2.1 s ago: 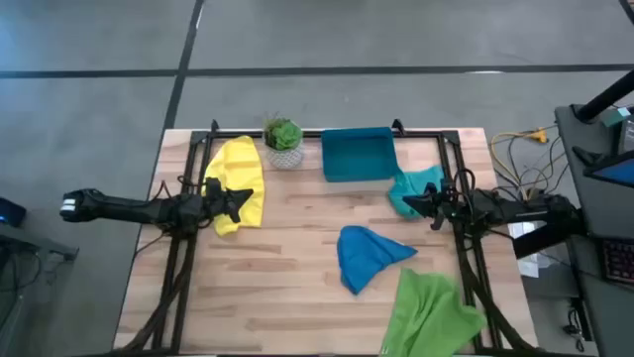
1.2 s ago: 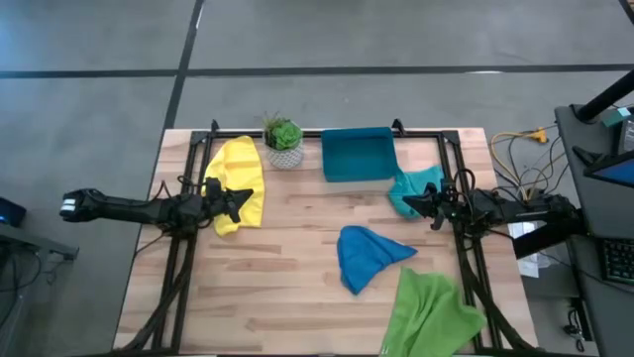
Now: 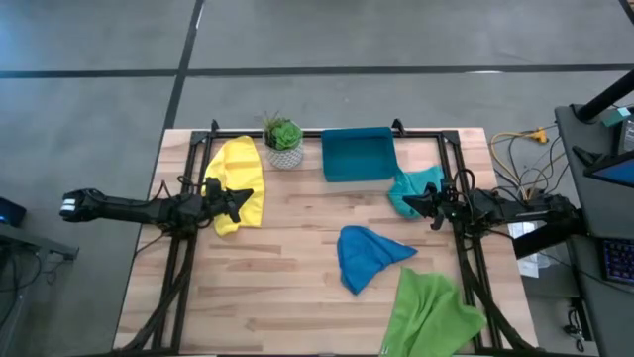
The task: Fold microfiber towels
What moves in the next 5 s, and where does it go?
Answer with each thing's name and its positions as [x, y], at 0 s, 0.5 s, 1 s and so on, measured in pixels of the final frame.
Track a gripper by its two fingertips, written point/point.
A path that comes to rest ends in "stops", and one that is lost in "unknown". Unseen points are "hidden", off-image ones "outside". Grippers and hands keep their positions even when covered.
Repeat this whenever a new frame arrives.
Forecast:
robot's left gripper: [254, 193]/[254, 193] [254, 193]/[254, 193] [254, 193]/[254, 193] [254, 193]/[254, 193] [254, 193]/[254, 193] [254, 192]/[254, 192] [241, 168]/[241, 168] [215, 151]/[215, 151] [253, 171]/[253, 171] [241, 174]/[241, 174] [244, 174]/[244, 174]

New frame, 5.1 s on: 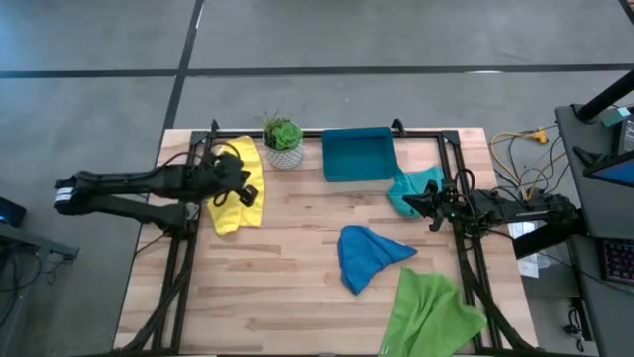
blue microfiber towel: [368, 255] [368, 255] [368, 255] [368, 255] [368, 255] [368, 255] [368, 255] [367, 254] [364, 251] [357, 247] [337, 237]
robot's left gripper: [250, 172]/[250, 172] [225, 175]/[225, 175] [215, 174]/[221, 179] [224, 183]/[235, 192] [311, 223]/[311, 234] [342, 225]/[343, 239] [345, 224]/[350, 236] [341, 225]/[343, 229] [341, 225]/[341, 225] [342, 217]/[342, 217] [337, 214]/[337, 214]
robot's right gripper: [402, 197]/[402, 197] [403, 192]/[403, 192] [410, 182]/[410, 182] [417, 177]/[417, 177] [423, 169]/[423, 169] [427, 165]/[427, 165] [425, 168]/[425, 168] [425, 168]/[425, 168] [425, 168]/[425, 168] [414, 183]/[414, 183] [375, 196]/[375, 194]

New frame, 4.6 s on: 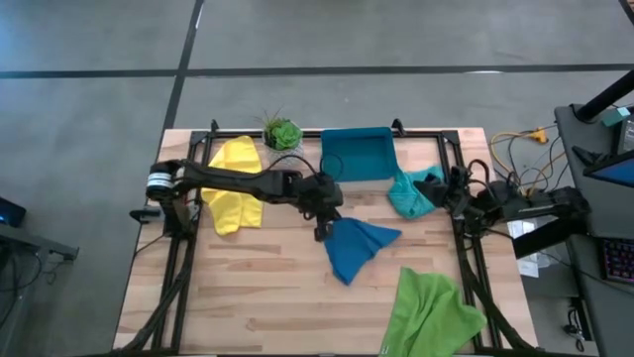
blue microfiber towel: [355, 246] [333, 235] [320, 239] [314, 255] [322, 289] [312, 267] [312, 263] stops
robot's left gripper: [340, 217]/[340, 217] [335, 215]/[335, 215] [321, 225]/[321, 225] [322, 235]/[322, 235] [308, 236]/[308, 236] [307, 225]/[307, 225] [296, 204]/[296, 206] [283, 221]/[283, 233] [291, 210]/[294, 220] [292, 205]/[293, 212] [294, 207]/[294, 213]
robot's right gripper: [412, 182]/[412, 182] [365, 202]/[364, 198] [337, 206]/[336, 195] [374, 192]/[373, 185] [389, 195]/[388, 190] [363, 203]/[363, 197] [358, 204]/[358, 198] [361, 204]/[361, 198] [362, 204]/[361, 200] [370, 207]/[368, 202] [371, 209]/[369, 204]

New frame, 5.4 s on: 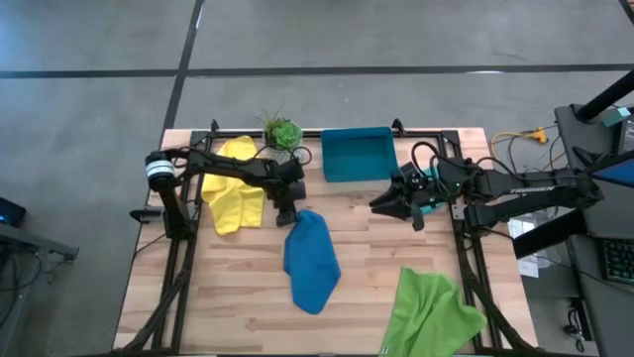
blue microfiber towel: [311, 261] [310, 256] [304, 231] [296, 241] [300, 237] [290, 238] [284, 225] [285, 221] [294, 199] [327, 183] [333, 202]
robot's left gripper: [295, 216]/[296, 221] [298, 206]/[298, 206] [293, 194]/[293, 194] [283, 212]/[283, 212] [283, 207]/[283, 207] [276, 202]/[276, 202] [278, 195]/[278, 195] [275, 202]/[275, 202] [293, 174]/[293, 174] [334, 136]/[334, 136] [366, 124]/[366, 124]
robot's right gripper: [371, 209]/[369, 205] [367, 201]/[366, 197] [328, 198]/[328, 189] [295, 214]/[292, 201] [292, 222]/[288, 212] [297, 225]/[294, 219] [292, 211]/[290, 205] [287, 219]/[284, 206] [306, 211]/[303, 199] [345, 192]/[347, 173] [350, 203]/[354, 182]

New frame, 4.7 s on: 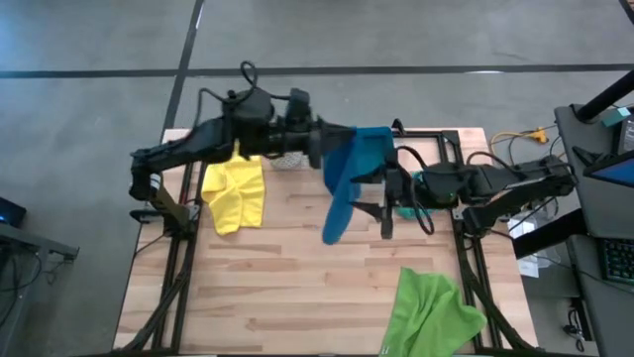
blue microfiber towel: [344, 188] [326, 211] [308, 234] [309, 216] [312, 190] [314, 190] [321, 186] [325, 185] [313, 186] [315, 186] [318, 182]
robot's left gripper: [357, 127]/[357, 127] [367, 133]/[367, 133] [317, 189]/[317, 189] [305, 169]/[305, 169] [304, 149]/[304, 149] [313, 148]/[313, 148] [313, 145]/[313, 145] [315, 145]/[315, 145] [316, 144]/[316, 144] [315, 143]/[315, 143] [314, 139]/[314, 139]
robot's right gripper: [347, 202]/[349, 183] [350, 195]/[356, 175] [368, 182]/[371, 162] [335, 196]/[335, 178] [333, 190]/[334, 173] [321, 188]/[323, 172] [320, 183]/[323, 167] [321, 180]/[324, 164] [319, 203]/[319, 187] [315, 207]/[315, 192] [311, 203]/[313, 190]

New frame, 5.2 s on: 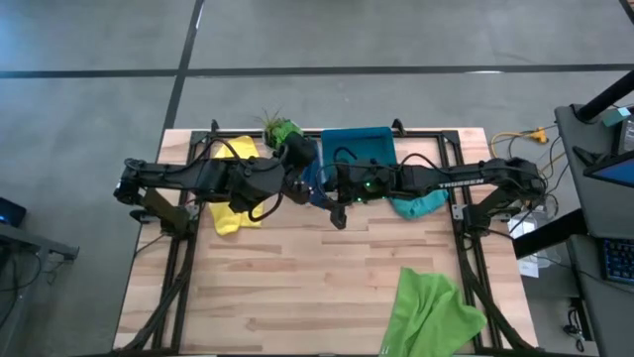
blue microfiber towel: [317, 179] [325, 177] [334, 192] [346, 216] [368, 261] [382, 262] [386, 258] [390, 255] stops
robot's left gripper: [314, 137]/[314, 137] [309, 126]/[309, 126] [303, 143]/[303, 143] [292, 194]/[292, 194] [286, 266]/[286, 266] [328, 226]/[328, 226] [384, 209]/[384, 212] [410, 219]/[404, 233] [400, 243]/[391, 251] stops
robot's right gripper: [311, 201]/[313, 191] [329, 195]/[329, 195] [369, 184]/[369, 184] [383, 210]/[383, 210] [400, 270]/[400, 270] [393, 254]/[393, 254] [411, 249]/[411, 249] stops

